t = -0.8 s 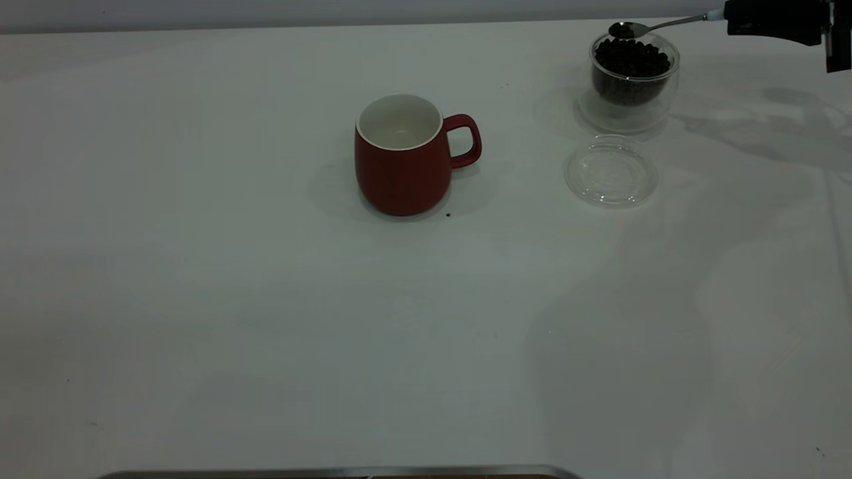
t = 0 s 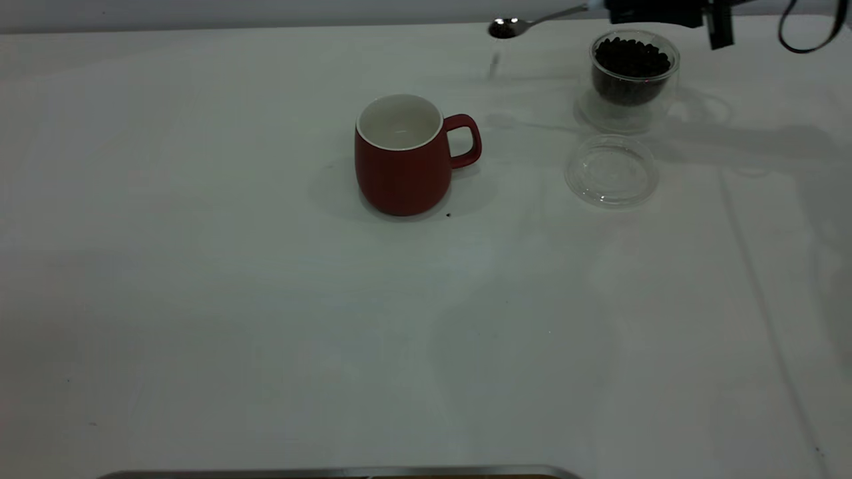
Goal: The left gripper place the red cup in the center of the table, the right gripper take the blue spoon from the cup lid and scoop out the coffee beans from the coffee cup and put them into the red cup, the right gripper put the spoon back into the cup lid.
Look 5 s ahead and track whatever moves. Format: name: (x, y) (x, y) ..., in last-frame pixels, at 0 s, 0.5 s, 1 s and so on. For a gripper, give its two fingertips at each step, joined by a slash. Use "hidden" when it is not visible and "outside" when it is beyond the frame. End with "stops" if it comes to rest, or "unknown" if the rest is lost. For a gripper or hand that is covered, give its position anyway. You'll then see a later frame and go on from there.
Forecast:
blue-handled spoon: (579, 9) (537, 35) (495, 60) (475, 57) (477, 44) (510, 32) (568, 29) (620, 83) (672, 137) (667, 161) (647, 170)
single coffee bean: (494, 63) (521, 112) (548, 162) (560, 186) stops
spoonful of coffee beans: (502, 31) (461, 62) (420, 94) (399, 118) (397, 128) hidden hidden hidden hidden hidden hidden
robot's right gripper: (605, 0)/(607, 8) (538, 24)/(541, 31) (497, 42)/(501, 49) (500, 58)/(503, 62) (504, 29)/(506, 31) (561, 21)/(564, 25) outside outside (694, 132)/(699, 141) (686, 151)/(689, 160) (664, 170)/(666, 179)

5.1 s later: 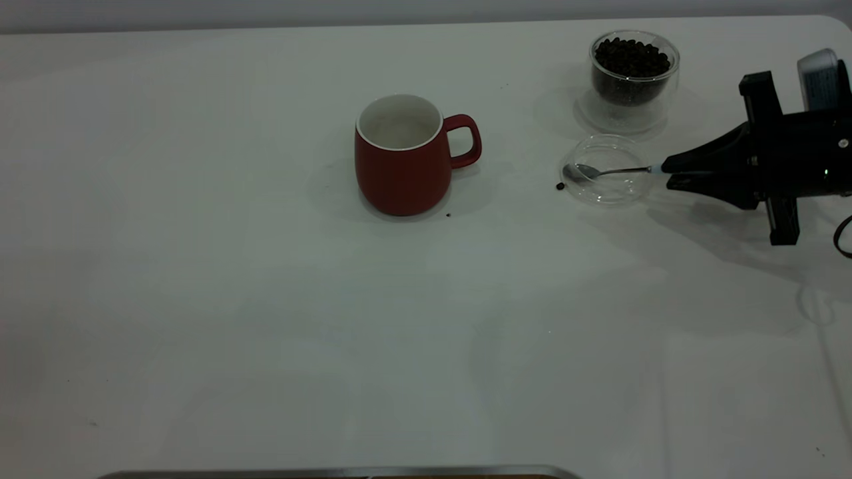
blue-handled spoon: (644, 170) (634, 180) (634, 184) stops
clear cup lid: (606, 170) (596, 175) (594, 181) (592, 186) stops
single coffee bean: (560, 186) (549, 191) (537, 199) (526, 206) stops
robot's right gripper: (662, 173)/(664, 182) (653, 189)/(655, 198) (654, 192)/(659, 209) (654, 194)/(662, 223) (651, 192)/(660, 223) (651, 168)/(664, 220) (649, 181)/(673, 228) (670, 142)/(699, 184) (691, 94)/(727, 129) outside outside

